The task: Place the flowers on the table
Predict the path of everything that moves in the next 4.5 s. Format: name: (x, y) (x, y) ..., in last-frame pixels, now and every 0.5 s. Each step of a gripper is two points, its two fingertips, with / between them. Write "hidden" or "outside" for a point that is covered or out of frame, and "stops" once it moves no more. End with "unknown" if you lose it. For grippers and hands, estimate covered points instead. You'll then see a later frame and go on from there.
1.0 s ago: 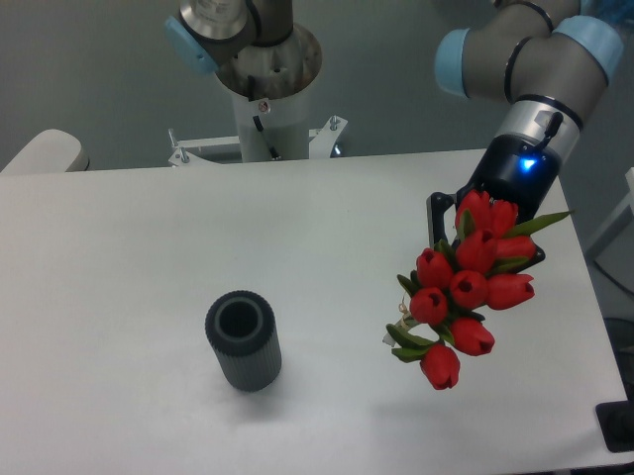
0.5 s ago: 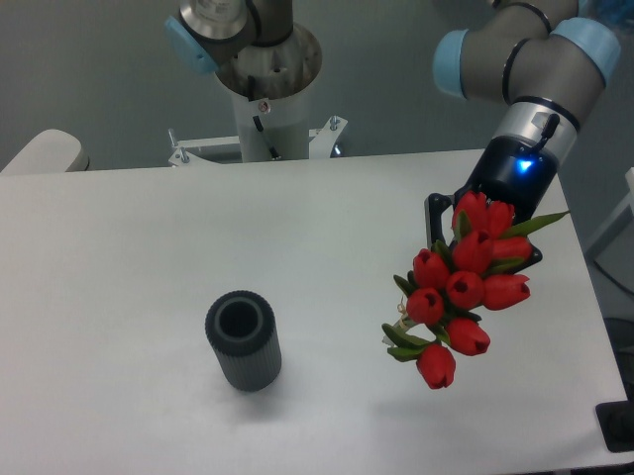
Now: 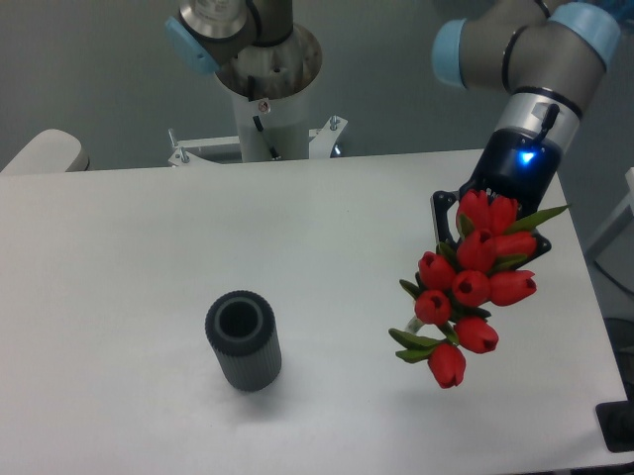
red tulip bouquet: (469, 285) (461, 295) (436, 306) (438, 316) (442, 327) (425, 340) (408, 340) (397, 335) stops
gripper: (457, 303)/(439, 294) (467, 293)/(448, 288) (454, 287)/(437, 284) (464, 293)/(450, 290) (467, 303)/(454, 299) (465, 325)/(431, 313) (478, 349)/(421, 327) (479, 370)/(421, 342) (497, 381)/(432, 349) (540, 347)/(477, 309)

